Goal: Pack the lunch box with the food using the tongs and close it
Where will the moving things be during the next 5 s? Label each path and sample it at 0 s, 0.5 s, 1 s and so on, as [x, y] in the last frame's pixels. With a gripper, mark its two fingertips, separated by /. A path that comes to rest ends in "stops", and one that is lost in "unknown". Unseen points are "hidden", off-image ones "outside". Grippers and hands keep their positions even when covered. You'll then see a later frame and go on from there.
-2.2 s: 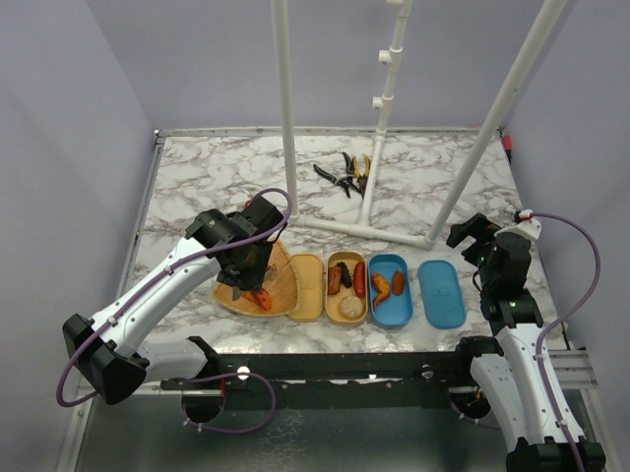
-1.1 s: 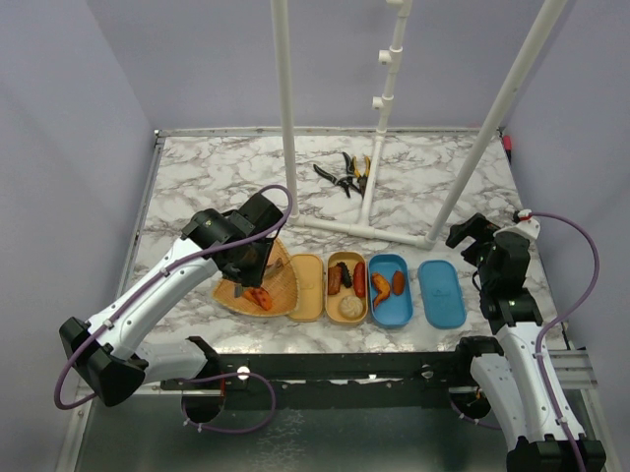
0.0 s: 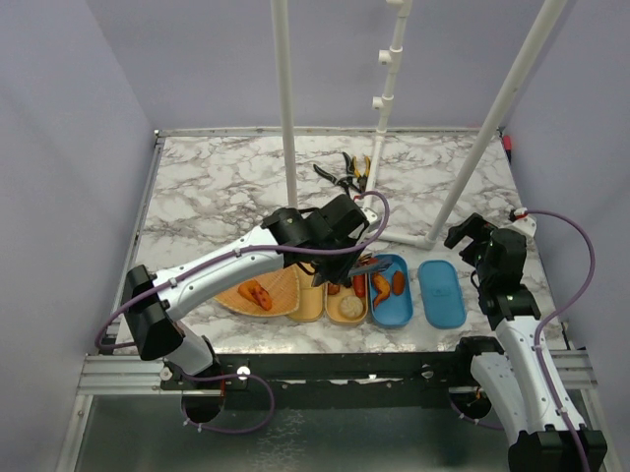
metal tongs: [354, 271] [360, 270] [366, 260] [365, 250] [362, 249] [362, 255] [364, 252] [367, 245] [370, 242] [375, 242] [380, 246]
small red food piece: [365, 262] [377, 256] [382, 252] [382, 252] [384, 253] [384, 253] [386, 251] [388, 250] [389, 251] [389, 252] hidden
robot's left gripper: [337, 273]/[344, 279] [351, 272]/[357, 277] [354, 260]/[360, 264] [350, 249]/[357, 255] [349, 247]/[356, 255] [353, 249]/[360, 257] [354, 252]/[358, 258] [360, 241]/[363, 245] [359, 241]/[365, 249] [362, 247]/[367, 255] [367, 247]/[372, 255]

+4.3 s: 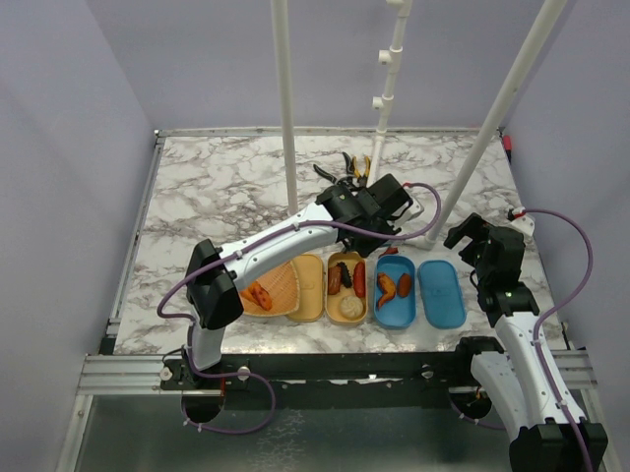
metal tongs: [373, 241] [378, 245] [383, 248] [384, 248] [385, 248] [387, 247] [390, 246] [392, 246] [394, 255] stops
small red food piece: [389, 252] hidden hidden hidden hidden hidden hidden [414, 255] stops
robot's left gripper: [361, 242]/[367, 250] [363, 245]/[368, 254] [365, 246]/[369, 255] [360, 250]/[364, 256] [366, 247]/[369, 253] [369, 240]/[372, 245] [375, 245]/[380, 253] [383, 249]/[393, 256] [382, 260]/[393, 266] [385, 263]/[395, 268] [390, 265]/[396, 268]

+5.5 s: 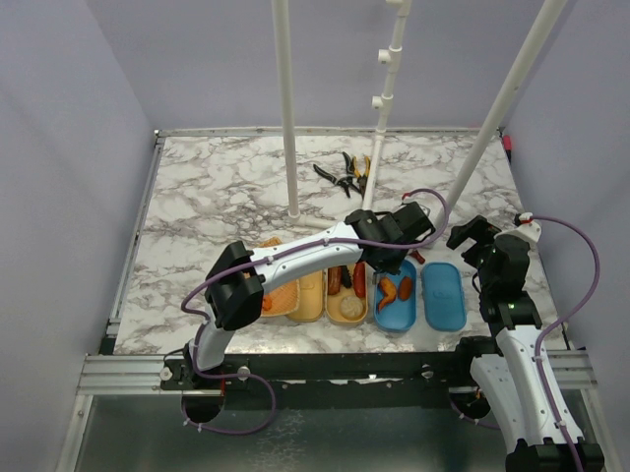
robot's left gripper: [387, 265]/[392, 268] [378, 259]/[385, 263] [379, 259]/[390, 265] [387, 256]/[398, 264] [384, 265]/[394, 274] [388, 264]/[398, 275] [388, 268]/[398, 280] [389, 267]/[399, 279] [389, 266]/[399, 278] [389, 261]/[398, 273] [385, 260]/[394, 272]

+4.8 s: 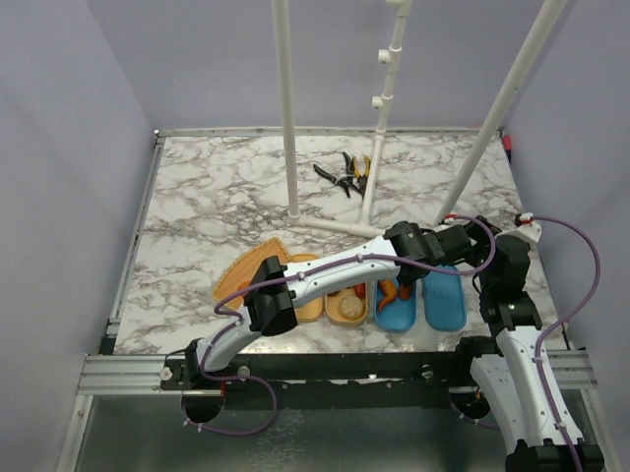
metal tongs: hidden hidden hidden hidden hidden hidden hidden [290, 224] [266, 219] [258, 219] [256, 223]
robot's left gripper: [388, 260]/[397, 271] [384, 259]/[393, 271] [374, 252]/[382, 262] [374, 251]/[379, 257] [365, 230]/[371, 235] [360, 249]/[368, 253] [348, 230]/[356, 234] [288, 224]/[297, 228] [256, 228]/[265, 232] [247, 228]/[257, 233] [239, 231]/[248, 234]
robot's right gripper: [456, 228]/[485, 245] [455, 228]/[484, 246] [454, 229]/[483, 247] [454, 229]/[483, 247] [454, 229]/[483, 247] [449, 229]/[476, 246] [444, 236]/[471, 253] stops

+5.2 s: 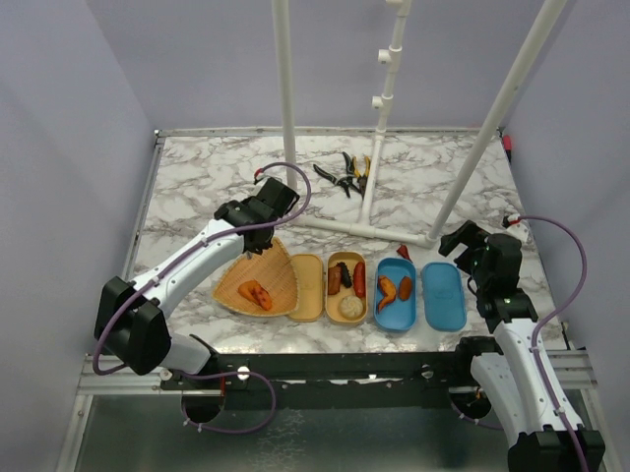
metal tongs: [255, 224] [260, 236] [263, 242] [263, 240] [264, 235] [265, 229] [255, 216] [263, 231] [290, 245] [346, 232] [370, 238]
robot's left gripper: [247, 237]/[256, 239] [258, 249]/[270, 250] [258, 250]/[278, 249] [259, 253]/[278, 249] [258, 250]/[275, 246] [260, 245]/[269, 243] [250, 230]/[258, 230] [255, 238]/[262, 240] [275, 257]/[281, 260] [339, 241]/[344, 245] [361, 236]/[366, 241]
robot's right gripper: [445, 237]/[473, 254] [445, 236]/[473, 253] [446, 235]/[474, 252] [447, 235]/[475, 252] [447, 235]/[475, 252] [447, 235]/[475, 252] [447, 236]/[475, 252] [447, 236]/[475, 252] [447, 236]/[475, 253] [458, 229]/[488, 248] [457, 231]/[487, 250]

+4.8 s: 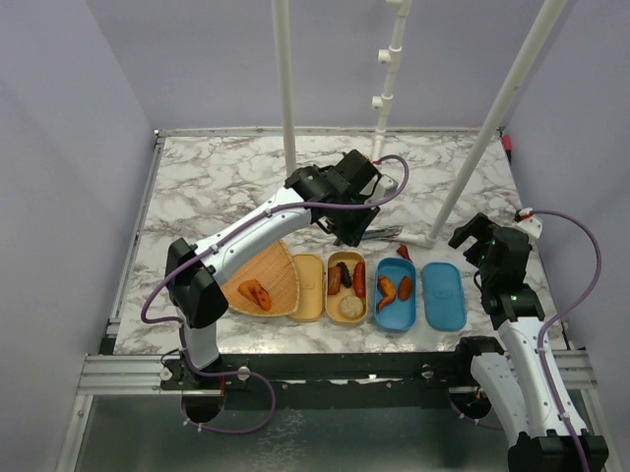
metal tongs: [368, 235] [373, 242] [378, 248] [378, 247] [381, 242] [381, 237] [388, 244] [394, 250] [396, 249] stops
robot's left gripper: [352, 240]/[357, 244] [359, 242]/[365, 249] [362, 248]/[368, 256] [362, 247]/[368, 254] [365, 247]/[369, 252] [367, 237]/[371, 241] [366, 239]/[374, 247] [374, 251]/[384, 261] [375, 251]/[385, 262] [385, 245]/[396, 255] [389, 244]/[400, 253]

